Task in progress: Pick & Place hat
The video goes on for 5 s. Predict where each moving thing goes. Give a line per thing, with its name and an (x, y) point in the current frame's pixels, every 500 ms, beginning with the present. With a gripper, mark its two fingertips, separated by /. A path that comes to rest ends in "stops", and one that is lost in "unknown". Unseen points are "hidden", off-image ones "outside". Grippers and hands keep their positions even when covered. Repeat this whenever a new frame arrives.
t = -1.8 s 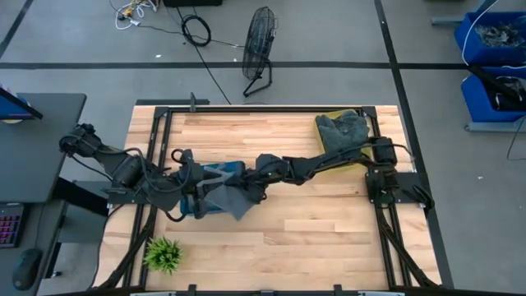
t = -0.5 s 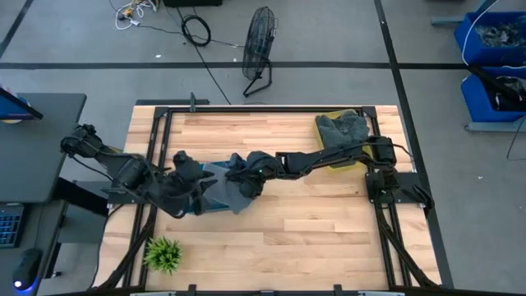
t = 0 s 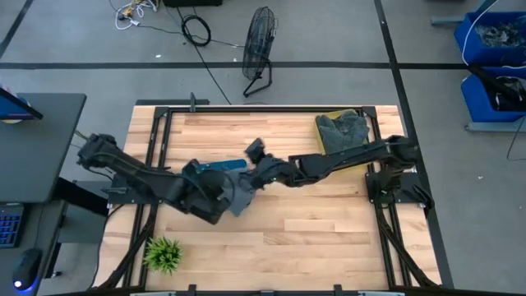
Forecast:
gray knit hat: (227, 191) (227, 191) (219, 183) stops
robot's left gripper: (220, 177)/(224, 181) (212, 188)/(214, 190) (202, 194)/(203, 195) (204, 195)/(205, 196) (214, 195)/(215, 197) (213, 196)/(214, 198) (213, 196)/(214, 198) (210, 188)/(212, 189) (180, 162)/(181, 164) (202, 209)/(201, 211) (186, 161)/(186, 163)
robot's right gripper: (246, 154)/(244, 150) (286, 154)/(286, 153) (266, 170)/(266, 170) (264, 169)/(264, 169) (244, 171)/(244, 171) (229, 178)/(229, 178) (232, 187)/(232, 187) (242, 167)/(242, 167) (308, 144)/(308, 143) (331, 183)/(331, 183) (345, 169)/(344, 169)

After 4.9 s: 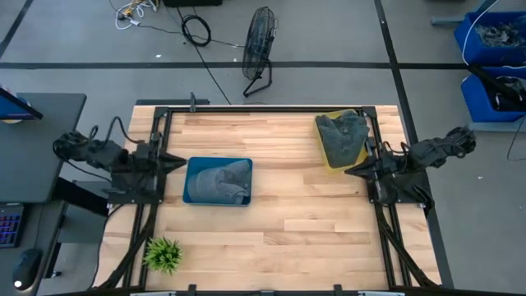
robot's left gripper: (188, 161)/(188, 163) (194, 179)/(193, 181) (196, 184)/(196, 185) (196, 187)/(196, 189) stops
robot's right gripper: (346, 173)/(346, 173) (341, 175)/(341, 175) (339, 179)/(339, 178) (335, 189)/(335, 188) stops

